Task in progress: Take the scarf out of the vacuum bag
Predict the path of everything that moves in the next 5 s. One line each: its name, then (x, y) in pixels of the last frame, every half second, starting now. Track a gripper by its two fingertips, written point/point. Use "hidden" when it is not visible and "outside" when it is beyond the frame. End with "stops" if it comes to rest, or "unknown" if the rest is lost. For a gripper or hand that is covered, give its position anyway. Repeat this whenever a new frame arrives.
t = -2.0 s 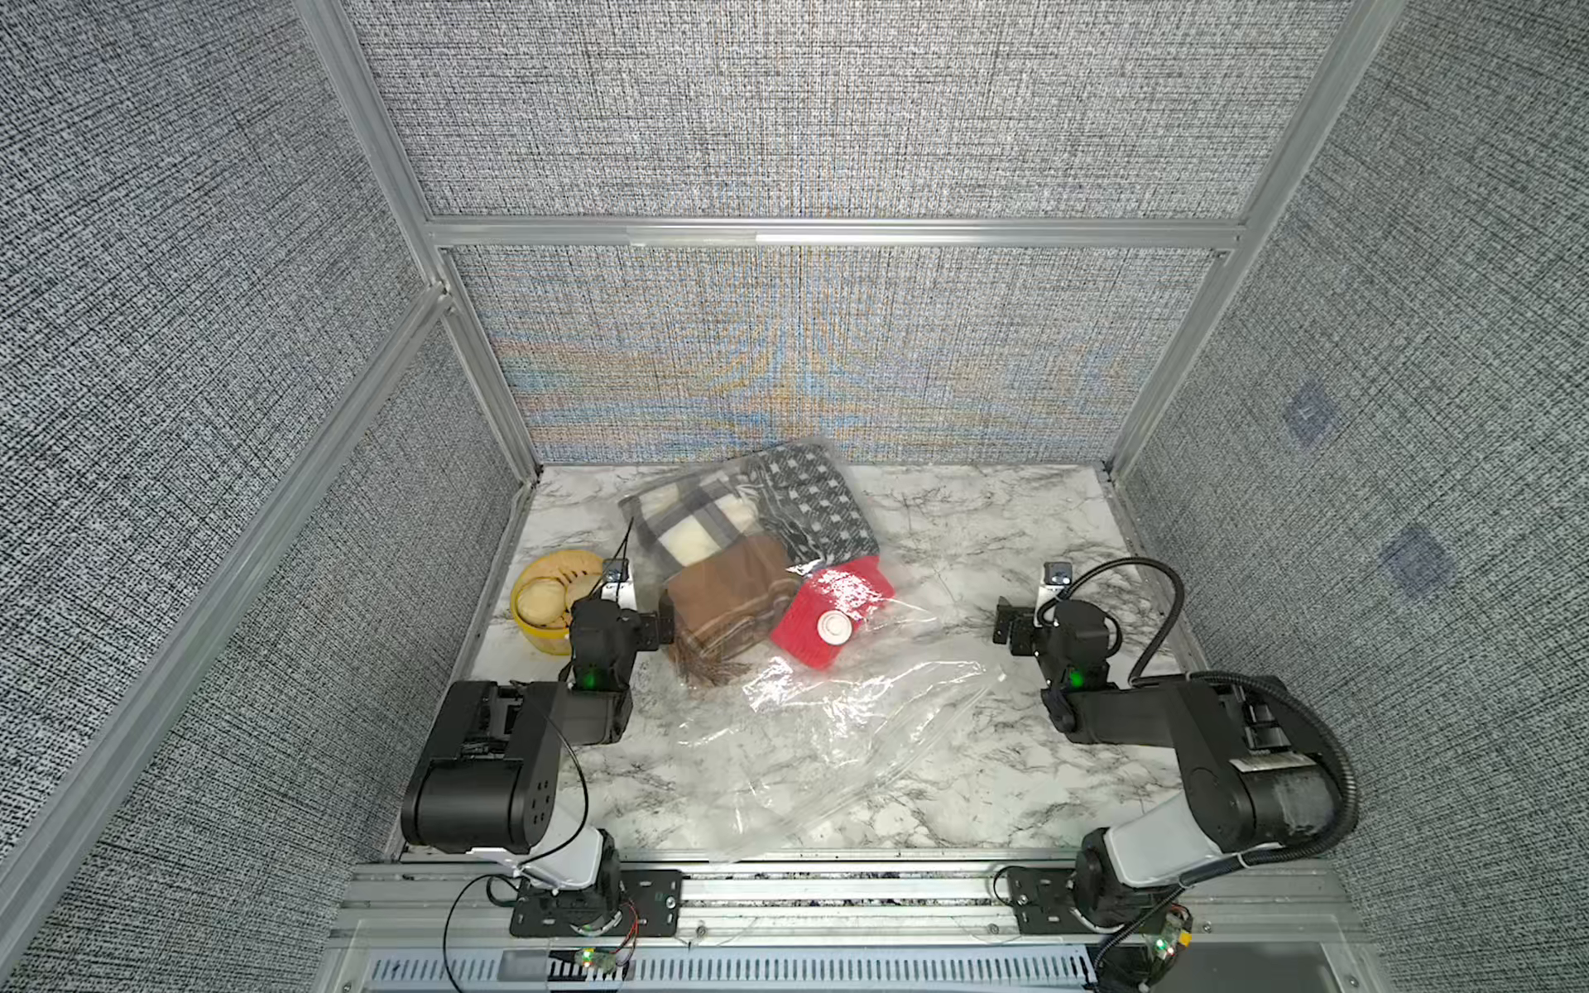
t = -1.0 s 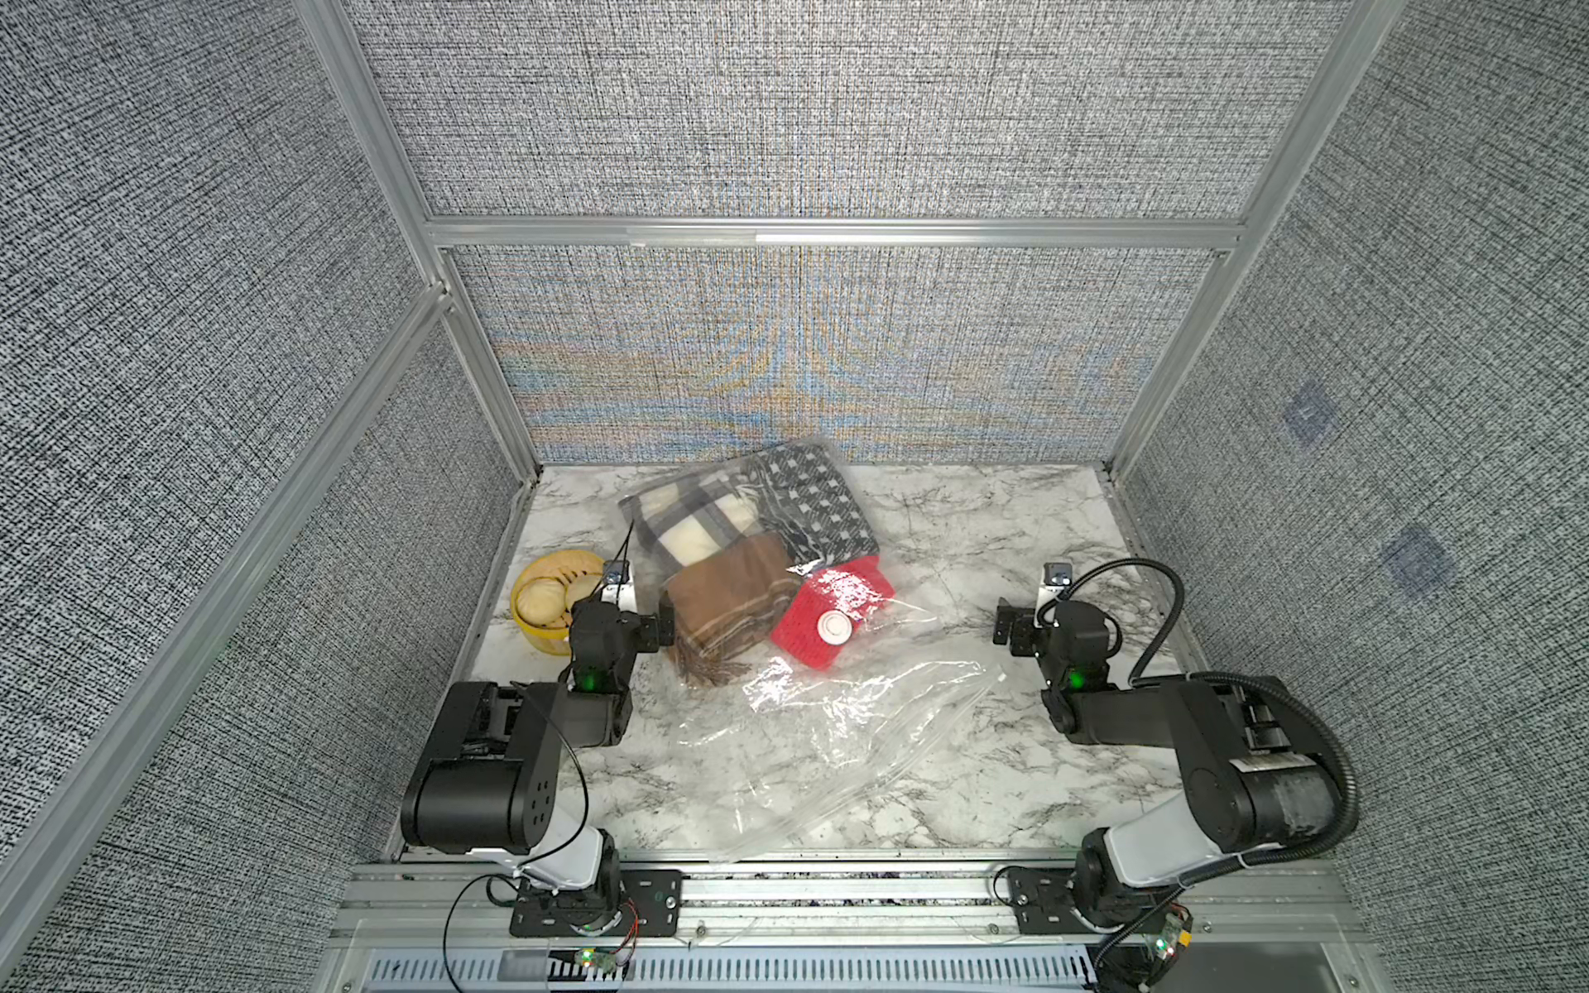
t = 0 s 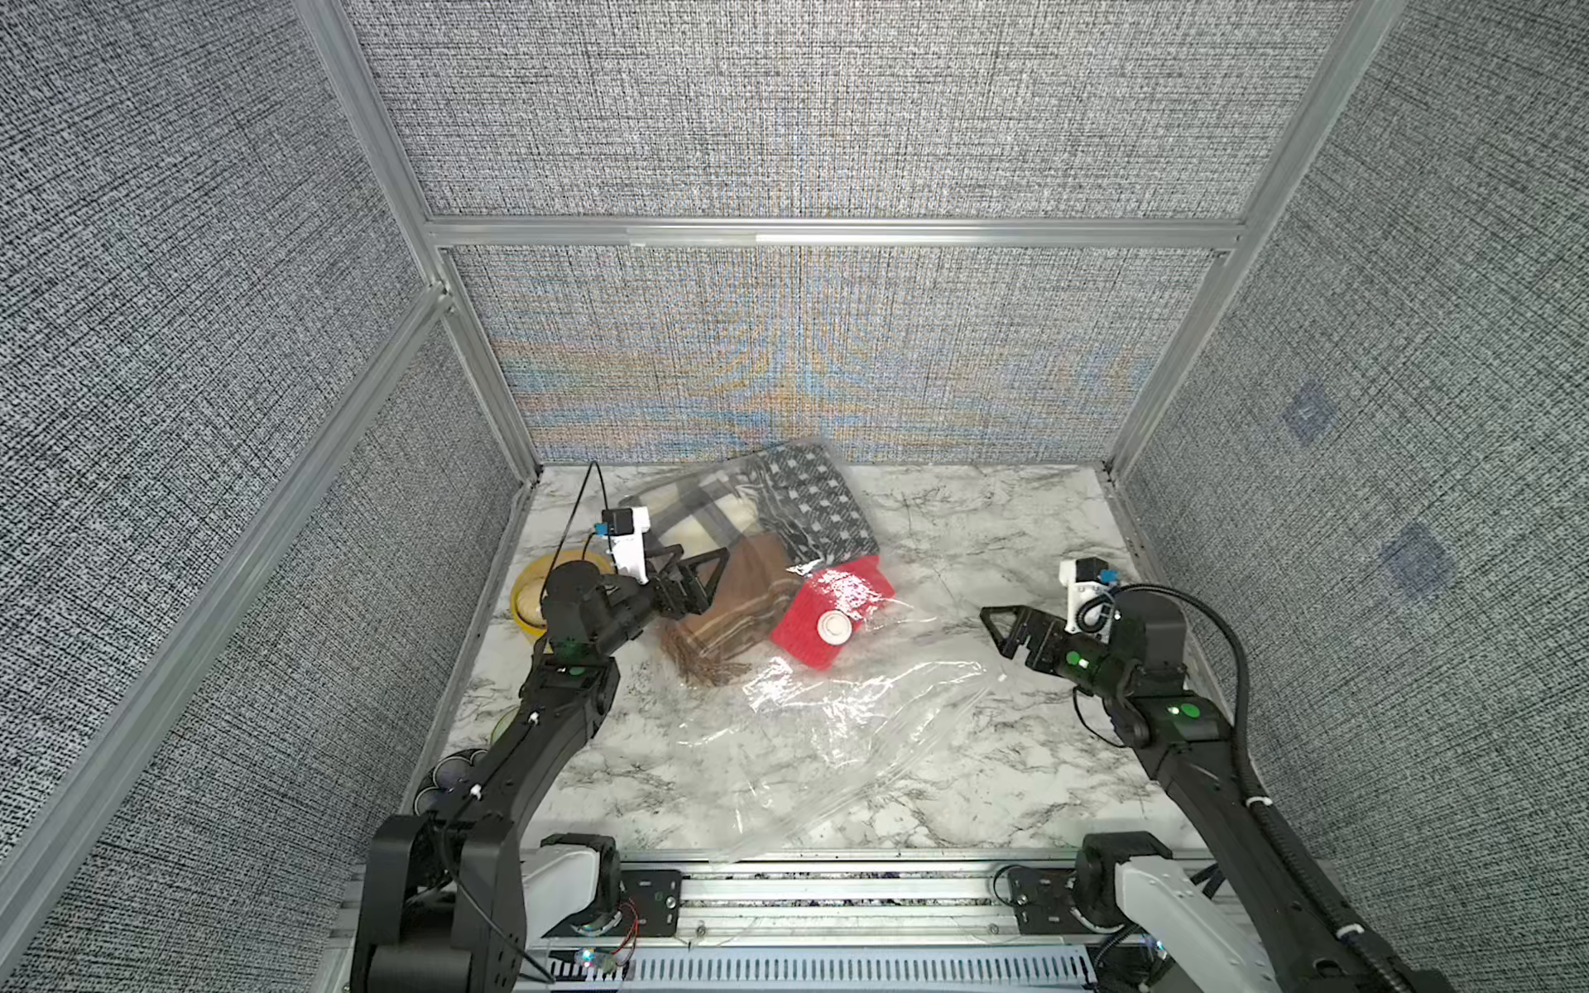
robot's left gripper: (683, 549)/(726, 554) (803, 614)/(844, 646) (877, 667)/(908, 717) (892, 684)/(923, 742) (898, 646)/(937, 700) (896, 647)/(937, 696) (894, 657)/(930, 699) (899, 660)/(933, 699) (917, 675)/(919, 678) (924, 632)/(926, 634) (924, 613)/(926, 614)
robot's right gripper: (983, 610)/(1027, 624) (946, 693)/(989, 705) (948, 715)/(990, 733) (958, 704)/(960, 706) (964, 631)/(964, 632) (955, 626)/(967, 637) (966, 661)/(980, 672) (968, 670)/(984, 681) (959, 677)/(972, 684) (914, 668)/(923, 671) (906, 658)/(916, 663)

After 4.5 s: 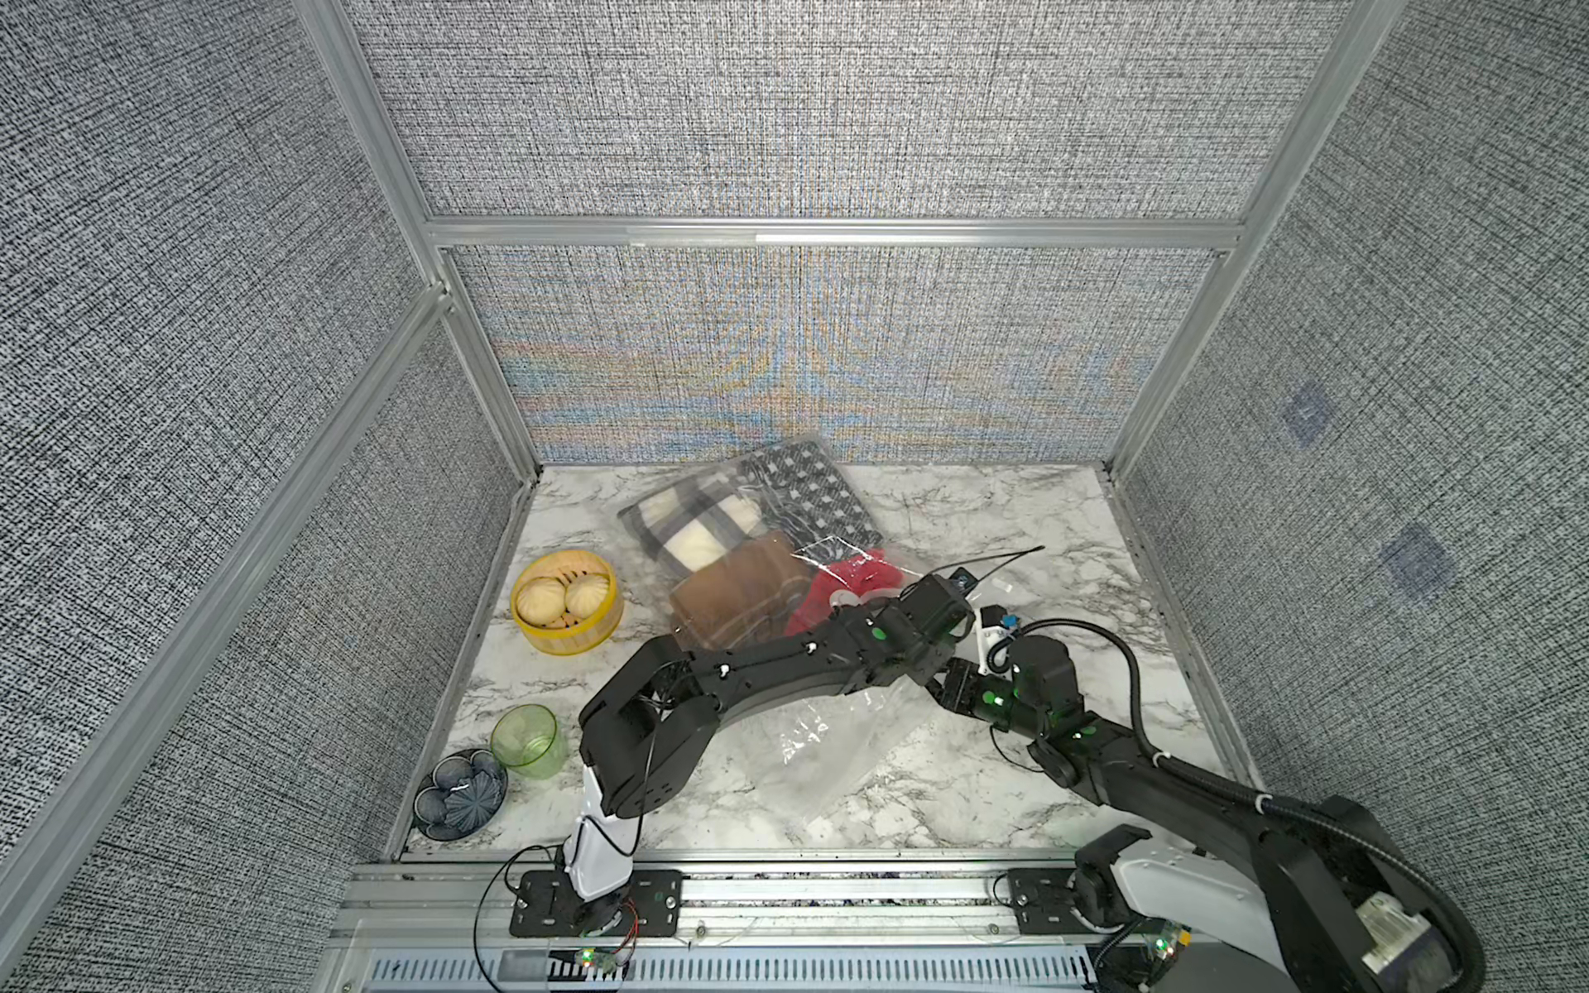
robot's left gripper: (924, 632)/(926, 634) (924, 613)/(926, 614) (932, 606)/(933, 607) (978, 566)/(980, 567) (949, 569)/(951, 570) (953, 559)/(956, 561) (953, 564)/(955, 565) (905, 597)/(920, 608) (855, 646)/(909, 691) (867, 660)/(912, 695) (879, 659)/(881, 660)
robot's right gripper: (914, 668)/(923, 671) (906, 658)/(916, 663) (887, 657)/(899, 659) (860, 624)/(874, 630) (897, 659)/(912, 667) (852, 618)/(868, 624) (891, 645)/(908, 652) (854, 624)/(870, 631) (864, 618)/(886, 628) (862, 626)/(885, 636) (845, 624)/(862, 629)

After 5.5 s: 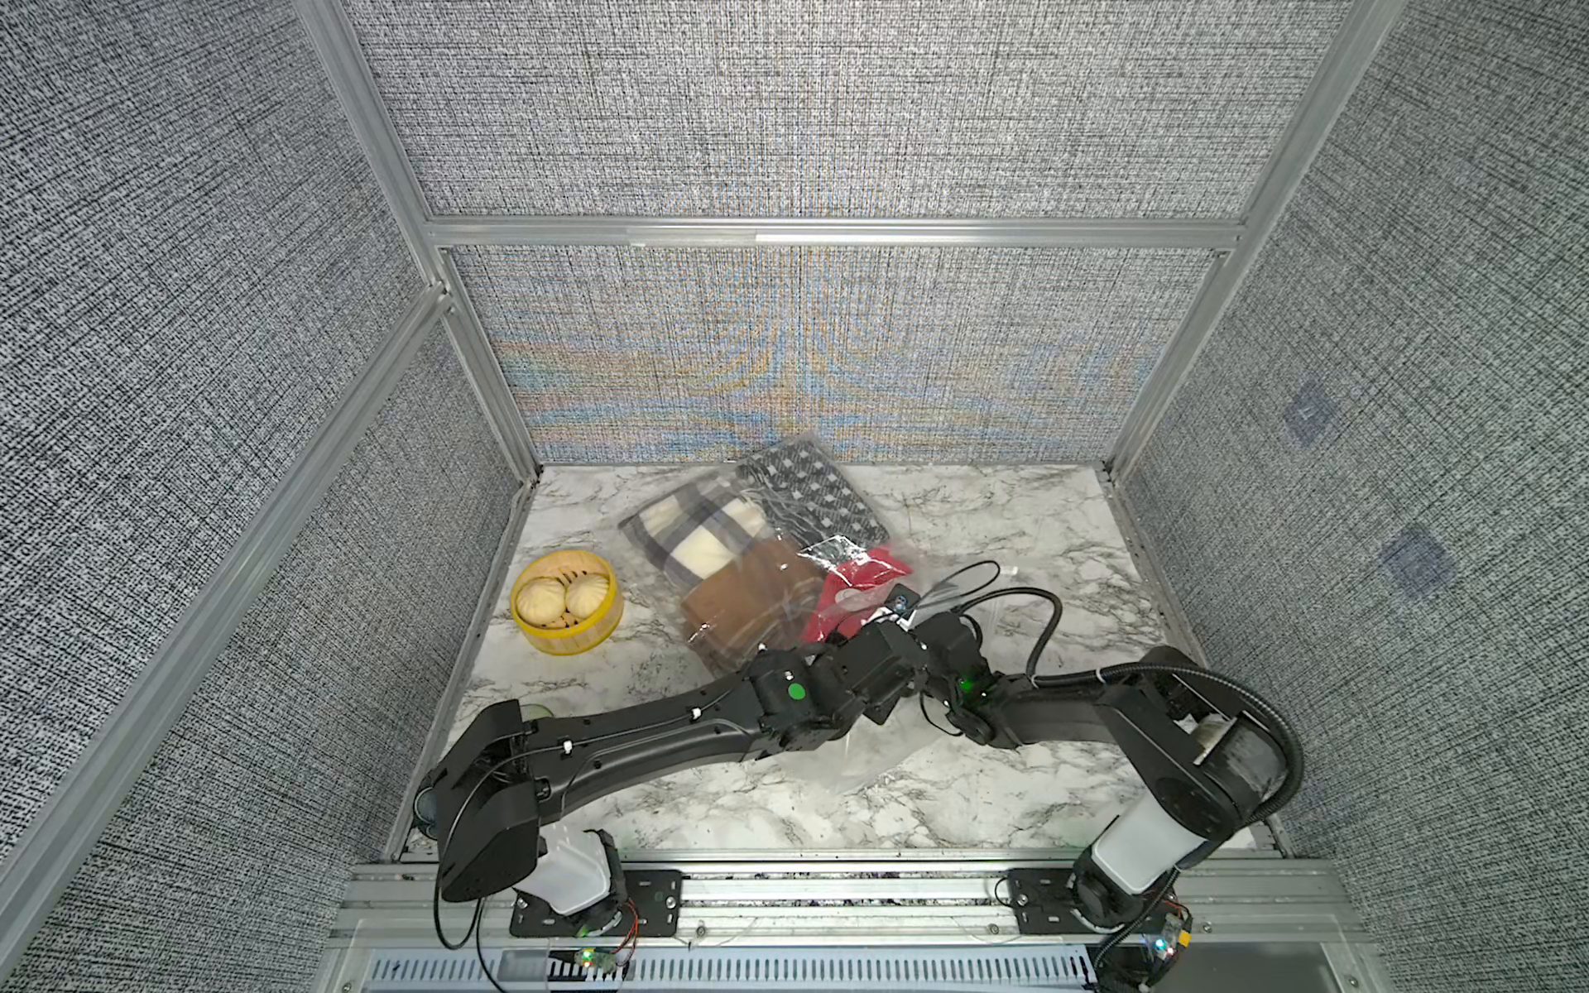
red knitted scarf: (857, 603) (857, 603) (857, 605) (858, 609) (863, 628) (869, 651) (881, 683) (879, 680) (877, 676) (910, 702) (963, 720)
robot's left gripper: (880, 653)/(882, 654) (878, 683)/(880, 684) (876, 678)/(888, 686) (870, 678)/(881, 686) (867, 684)/(870, 686) (869, 685)/(871, 686) (870, 686)/(872, 687) (873, 687)/(875, 688) (879, 690)/(881, 690) (878, 684)/(879, 684) (885, 668)/(886, 668)
robot's right gripper: (873, 629)/(898, 638) (871, 636)/(892, 642) (854, 635)/(879, 642) (845, 636)/(855, 638) (871, 663)/(872, 663) (903, 701)/(904, 701) (902, 698)/(925, 697) (881, 689)/(908, 691) (876, 694)/(876, 694) (913, 716)/(915, 716) (982, 742)/(984, 743)

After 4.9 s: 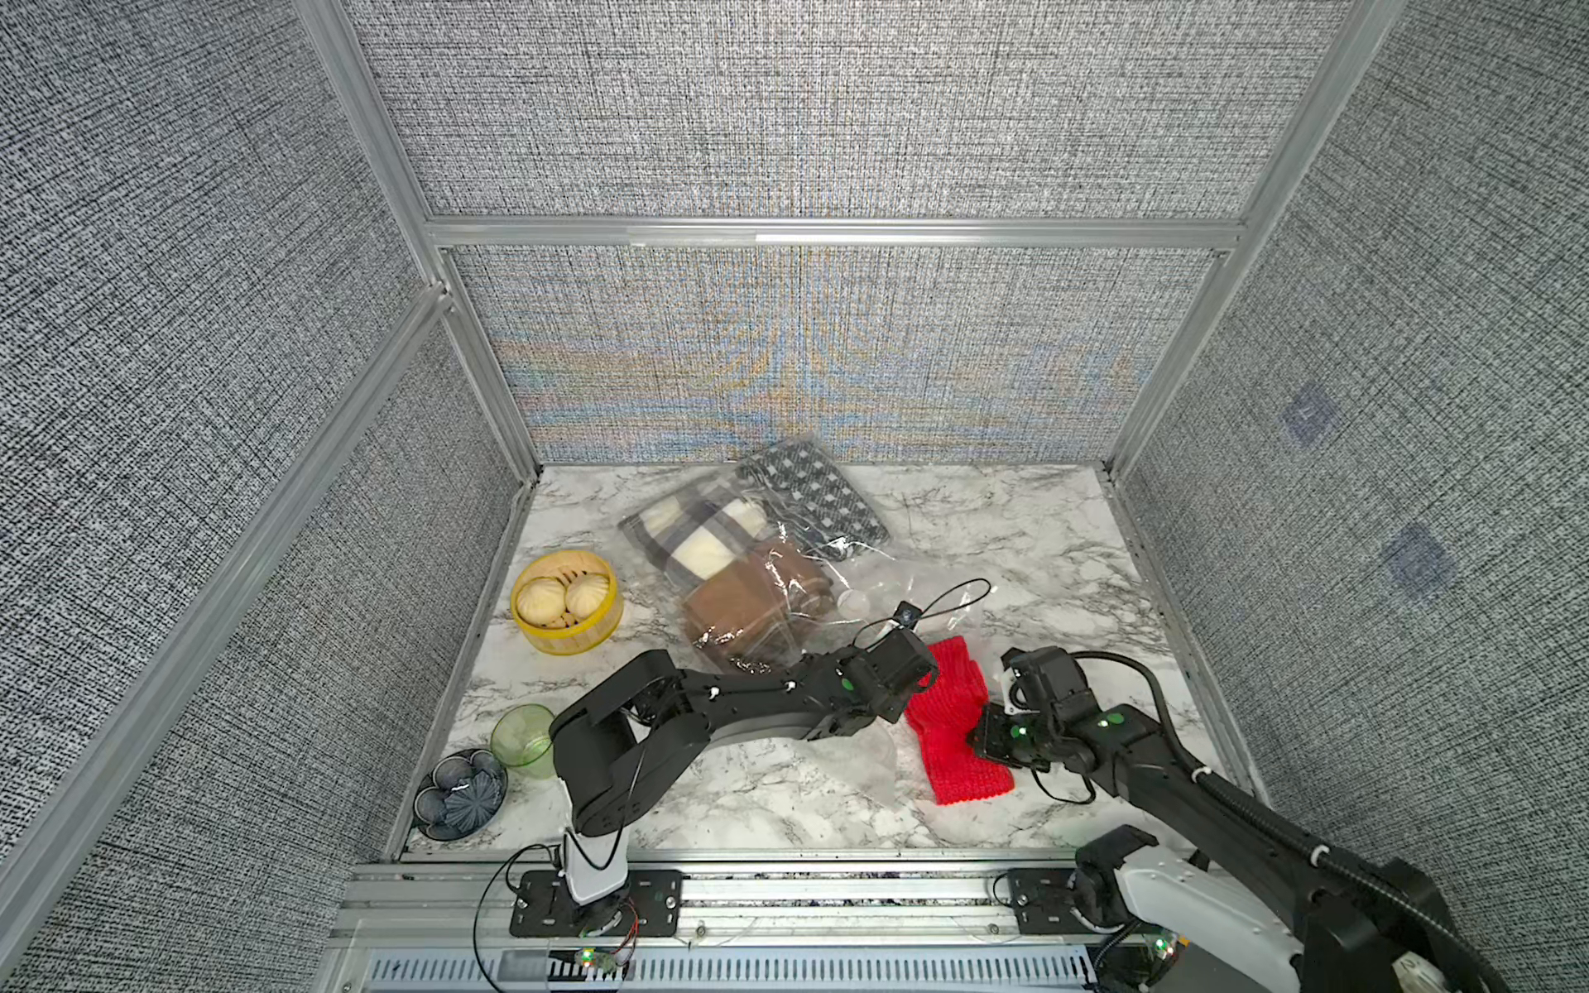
red knitted scarf: (956, 720) (993, 720) (1063, 698) (1054, 664) (1045, 631) (1030, 598) (1015, 570) (1006, 554) (1000, 548) (986, 526) (983, 504)
robot's left gripper: (884, 669)/(886, 669) (880, 655)/(881, 656) (870, 642)/(872, 643) (880, 654)/(881, 654) (869, 660)/(884, 668) (871, 666)/(893, 679) (872, 679)/(901, 698) stops
robot's right gripper: (968, 739)/(970, 739) (1019, 740)/(1021, 741) (1062, 711)/(1063, 713) (1034, 705)/(1035, 706) (1029, 657)/(1030, 659) (1019, 601)/(1019, 602) (994, 560)/(1000, 574) (998, 586)/(1011, 607) (985, 564)/(992, 576) (979, 539)/(980, 540) (977, 517)/(978, 518)

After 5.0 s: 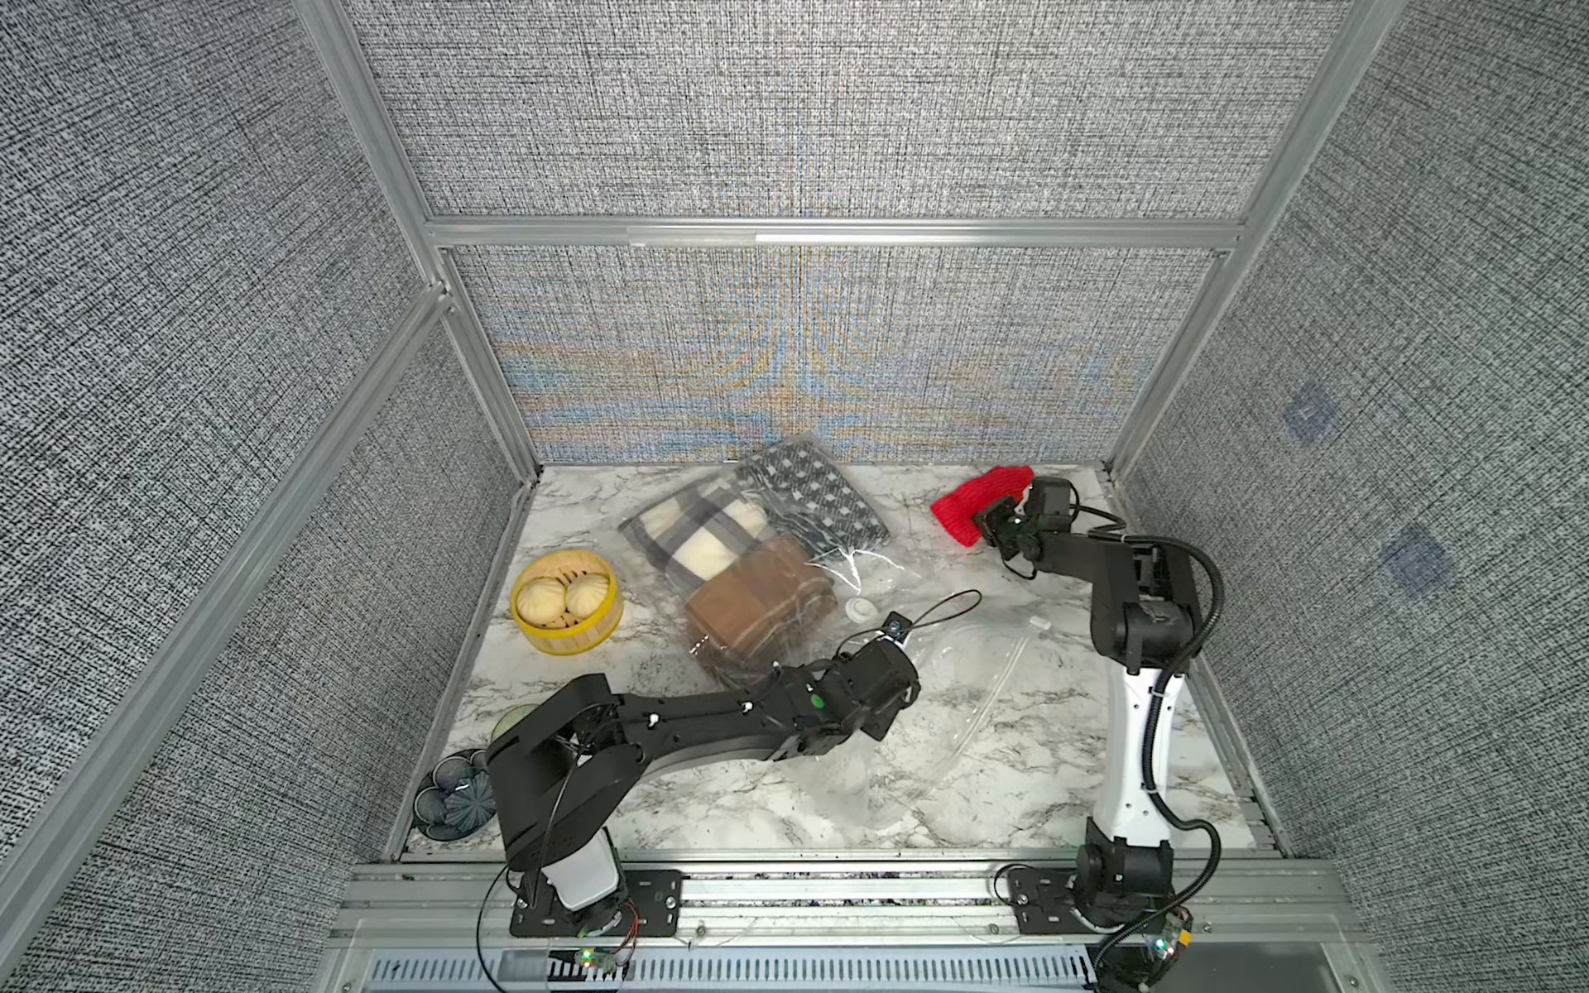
robot's left gripper: (864, 672)/(894, 692) (862, 669)/(892, 689) (862, 671)/(878, 682) (864, 659)/(875, 666) (864, 660)/(869, 664) (861, 656)/(862, 657) (867, 651)/(868, 652) (870, 657)/(872, 658) (874, 659)/(875, 659) (867, 657)/(868, 658) (859, 656)/(861, 657)
robot's right gripper: (977, 517)/(978, 518) (974, 514)/(990, 543) (1005, 561)/(1028, 587) (976, 639)/(1002, 651) (980, 591)/(1005, 607) (1016, 527)/(1040, 549) (1050, 454)/(1072, 481) (1045, 457)/(1071, 487) (1037, 474)/(1050, 493) (1042, 499)/(1043, 499) (1057, 523)/(1058, 526)

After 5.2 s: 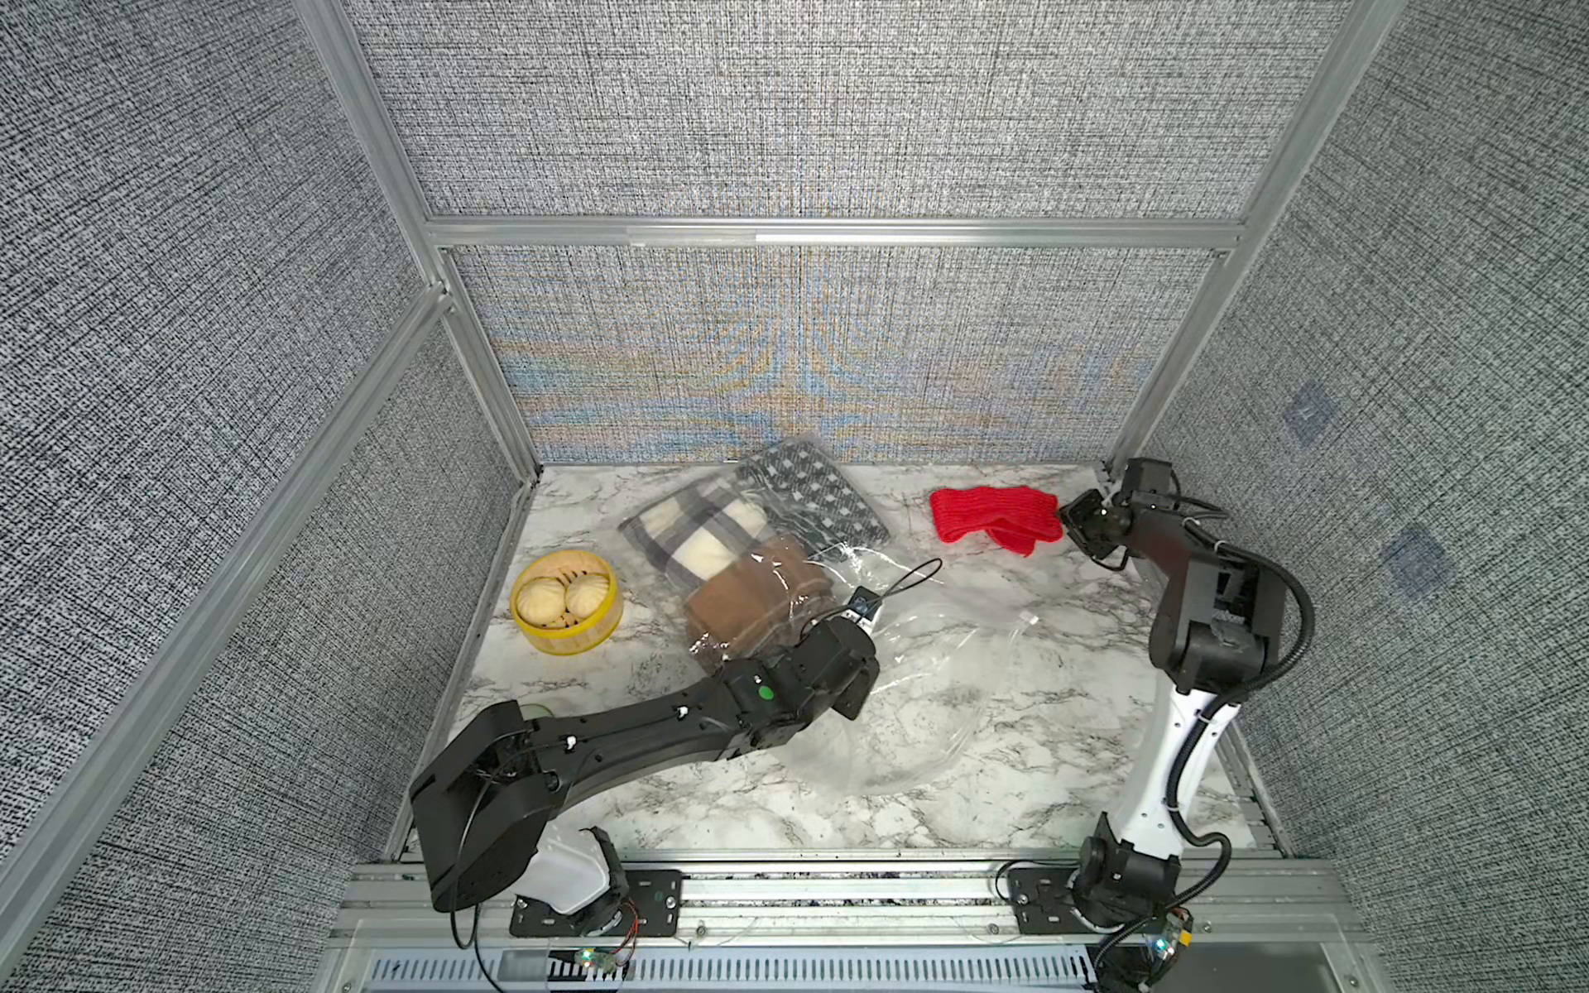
robot's left gripper: (856, 655)/(858, 656) (852, 644)/(853, 644) (850, 648)/(852, 649) (857, 646)/(858, 646) (860, 642)/(862, 643) (866, 638)/(867, 639) (858, 644)/(859, 645) (879, 632)/(881, 634) (858, 640)/(869, 649) stops
robot's right gripper: (1056, 511)/(1069, 530) (981, 486)/(994, 499) (983, 510)/(992, 524) (997, 471)/(1012, 490) (999, 557)/(1031, 588) (952, 667)/(976, 666) (854, 716)/(870, 712) (806, 660)/(830, 659) (775, 635)/(814, 641) (751, 611)/(788, 618) (782, 607)/(783, 607)

